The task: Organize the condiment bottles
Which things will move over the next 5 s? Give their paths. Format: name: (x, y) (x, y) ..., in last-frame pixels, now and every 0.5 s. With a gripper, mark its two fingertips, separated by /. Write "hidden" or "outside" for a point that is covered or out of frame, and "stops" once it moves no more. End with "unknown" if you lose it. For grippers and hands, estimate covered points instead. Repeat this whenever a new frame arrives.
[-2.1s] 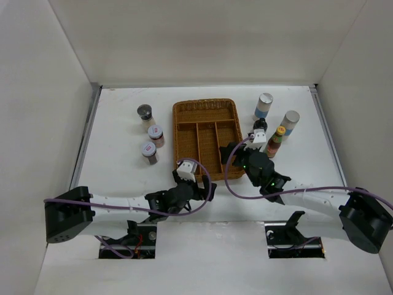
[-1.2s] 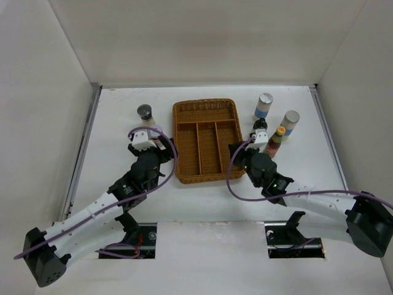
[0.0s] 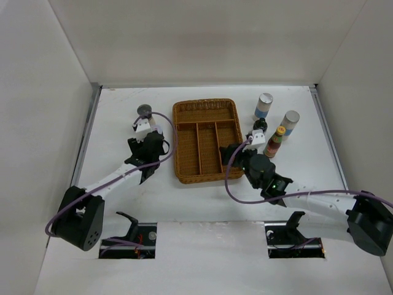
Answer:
robot's left gripper: (140, 149)/(154, 145) (162, 121)/(177, 118) (180, 103)/(193, 101) (176, 106)/(196, 104) (143, 121)/(164, 114) (147, 135)/(163, 130) (154, 126)/(168, 123) (197, 94)/(211, 92) (198, 109)/(210, 108) (197, 102)/(217, 101) (197, 110)/(213, 109)
robot's right gripper: (220, 147)/(236, 144) (222, 143)/(239, 141) (225, 141)/(242, 140) (225, 142)/(242, 141) (225, 142)/(243, 140) (222, 145)/(242, 143) (223, 143)/(242, 141) (227, 141)/(246, 140) (230, 140)/(248, 140) (237, 137)/(252, 137) (269, 119)/(288, 126)

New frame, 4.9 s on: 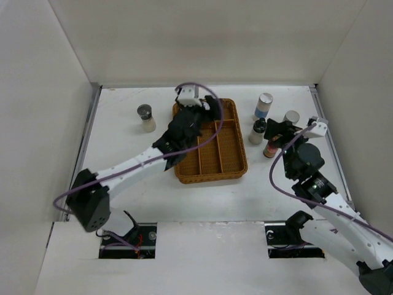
red sauce bottle with yellow cap: (274, 142) (274, 142) (269, 137) (261, 121) (229, 103) (225, 103) stops
robot's left gripper: (202, 100)/(220, 100) (169, 156)/(188, 154) (155, 160)/(173, 154) (153, 160)/(170, 152) (153, 160)/(171, 152) (154, 160)/(171, 152) (154, 160)/(172, 152) (154, 160)/(171, 152) (151, 156)/(171, 149) (135, 132)/(154, 122) (138, 113)/(157, 104)
robot's right gripper: (268, 118)/(283, 124) (275, 125)/(295, 134) (276, 127)/(284, 130) (263, 105)/(273, 107) (228, 85)/(236, 85) (223, 86)/(230, 86) (218, 91)/(229, 91) (215, 83)/(234, 83) (245, 111)/(246, 111) (232, 141)/(249, 143) (225, 146)/(243, 146)

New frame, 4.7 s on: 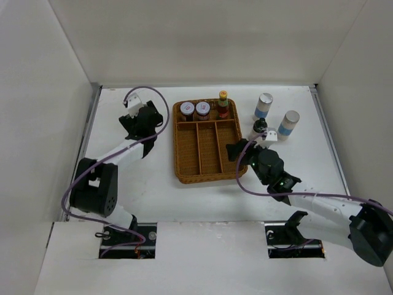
white bottle with black cap: (258, 132) (258, 132) (258, 132) (258, 132) (258, 132) (258, 132) (258, 132) (258, 132) (258, 132) (221, 138) (185, 148)
robot's left gripper: (134, 124)/(152, 114) (138, 113)/(156, 105) (138, 113)/(150, 108) (161, 107)/(175, 103) (177, 121)/(191, 119) (176, 119)/(197, 116) (146, 145)/(167, 137) (146, 157)/(165, 149) (148, 157)/(167, 148) (146, 156)/(164, 147) (143, 157)/(160, 146)
robot's right gripper: (227, 144)/(244, 145) (225, 146)/(243, 146) (227, 145)/(244, 146) (228, 144)/(246, 145) (230, 143)/(248, 144) (236, 141)/(253, 143) (248, 131)/(266, 137) (254, 126)/(273, 133) (257, 124)/(270, 128) (225, 119)/(240, 120) (181, 143)/(195, 139)

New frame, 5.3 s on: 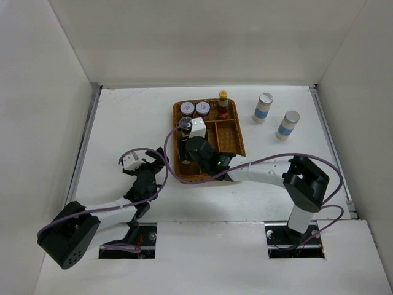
blue-label shaker with silver lid: (263, 108) (263, 108) hidden (263, 108) (260, 108) (244, 113) (229, 121) (227, 125) stops
blue-label shaker with silver lid: (287, 125) (287, 125) (287, 125) (287, 125) (287, 125) (287, 125) (287, 125) (287, 125) (287, 125) (287, 125) (279, 125)
robot's left gripper: (143, 158)/(160, 147) (144, 159)/(161, 148) (145, 159)/(162, 149) (146, 161)/(163, 150) (146, 161)/(163, 151) (148, 161)/(165, 151) (148, 160)/(165, 150) (149, 160)/(166, 151) stops
robot's right gripper: (180, 147)/(194, 143) (180, 149)/(200, 143) (242, 99)/(262, 105) (257, 89)/(276, 95) (260, 99)/(273, 102) (238, 103)/(253, 104) (224, 118)/(238, 117) (218, 116)/(237, 116) (275, 102)/(295, 111) (284, 116)/(303, 125) (282, 116)/(296, 122)

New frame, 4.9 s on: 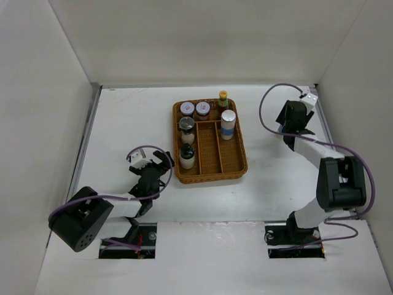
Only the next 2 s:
blue-label shaker with silver lid: (286, 124) (246, 131) (230, 151) stops
robot's left gripper: (151, 161)/(168, 151) (152, 160)/(169, 151) (151, 159)/(168, 150) (150, 159)/(167, 149) (148, 153)/(166, 143)
robot's right gripper: (285, 115)/(298, 121) (244, 120)/(259, 122) (223, 144)/(237, 142) (222, 139)/(244, 138) (269, 123)/(286, 134)

